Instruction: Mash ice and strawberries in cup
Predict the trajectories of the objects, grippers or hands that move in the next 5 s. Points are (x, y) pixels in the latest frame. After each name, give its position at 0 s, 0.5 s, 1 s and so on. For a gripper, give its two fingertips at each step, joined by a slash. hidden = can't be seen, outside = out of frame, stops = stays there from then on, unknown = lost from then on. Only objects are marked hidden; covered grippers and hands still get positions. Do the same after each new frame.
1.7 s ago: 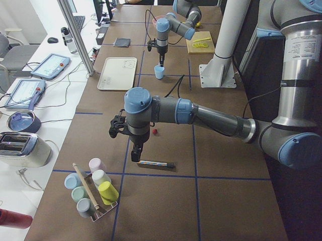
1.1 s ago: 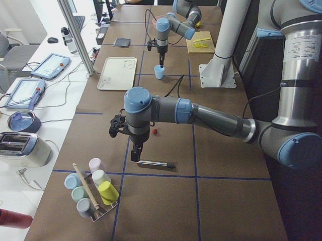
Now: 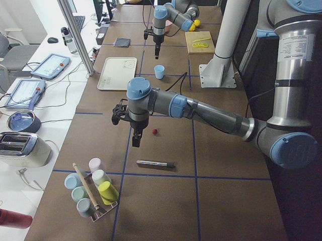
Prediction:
robot's left gripper: (137, 146)/(141, 130) (146, 127)/(147, 113) (153, 121)/(153, 109) (150, 126)/(151, 114) (151, 133)/(151, 122) (152, 136)/(153, 124) (153, 136)/(153, 125) (154, 136)/(154, 125) (154, 135)/(154, 128) (156, 129)/(156, 125) (153, 105)/(153, 101)
robot's right gripper: (158, 60)/(159, 54) (152, 42)/(153, 36) (151, 27)/(151, 22) (152, 13)/(150, 8) (155, 8)/(153, 4) (155, 8)/(153, 4) (155, 8)/(153, 4) (155, 8)/(153, 4) (154, 8)/(152, 4) (154, 7)/(152, 3) (155, 2)/outside

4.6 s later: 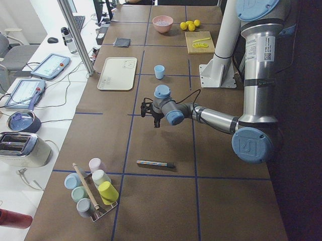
robot's left gripper: (156, 127)/(156, 123) (152, 102)/(152, 98) (152, 76)/(151, 73) (156, 68)/(156, 65) (158, 66)/(158, 63) (158, 67)/(157, 64) (157, 68)/(156, 65) (158, 69)/(157, 64) (158, 69)/(157, 60) (152, 75)/(152, 66) (144, 98)/(147, 88)
robot's right gripper: (154, 6)/(152, 2) (155, 1)/outside (161, 1)/outside stops

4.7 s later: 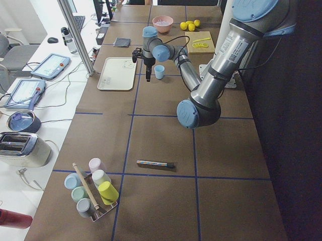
steel muddler with black tip: (155, 164) (155, 164) (155, 164) (155, 164) (155, 164) (155, 164) (155, 164) (155, 164) (155, 164) (155, 164) (153, 156)
robot's left gripper: (149, 82)/(150, 73) (141, 110)/(145, 100) (137, 143)/(142, 130) (135, 163)/(138, 148) (143, 165)/(145, 151) (148, 170)/(149, 156) (148, 171)/(149, 157) (148, 171)/(149, 157) (148, 170)/(149, 156) (148, 170)/(150, 157) (149, 168)/(150, 159)

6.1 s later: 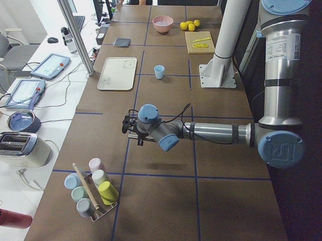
steel muddler with black tip: (146, 139) (134, 107) (138, 82) (145, 59) (151, 48) (156, 48) (154, 50) (151, 53) (151, 55) (153, 58) (154, 59)
robot's left gripper: (140, 141)/(141, 136) (126, 110)/(128, 106) (125, 76)/(127, 73) (133, 51)/(135, 48) (152, 43)/(154, 40) (152, 45)/(154, 42) (148, 47)/(150, 45) (145, 51)/(147, 48) (148, 54)/(150, 51) (149, 55)/(151, 53) (149, 57)/(151, 54)

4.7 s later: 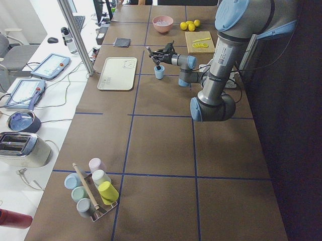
steel muddler with black tip: (154, 59) (154, 59) (155, 60) (155, 59) (156, 48) (149, 53) (138, 65) (130, 80) (134, 104) (139, 128) (143, 152)
robot's left gripper: (149, 56)/(151, 53) (149, 57)/(151, 55) (150, 59)/(151, 56) (150, 57)/(152, 54) (151, 46)/(153, 43) (143, 36)/(145, 34) (128, 52)/(131, 48) (122, 82)/(123, 78) (124, 117)/(124, 113) (134, 144)/(134, 139) (136, 156)/(136, 151)

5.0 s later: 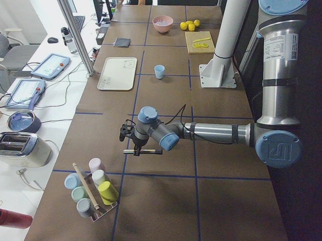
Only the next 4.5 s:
steel muddler with black tip: (143, 152) (146, 156) (149, 161) (150, 163) stops
robot's left gripper: (135, 155)/(136, 151) (141, 161)/(141, 157) (142, 163)/(143, 158) (141, 165)/(144, 153) (142, 160)/(147, 147) (142, 163)/(148, 148) (145, 168)/(149, 150) (147, 174)/(151, 155) stops

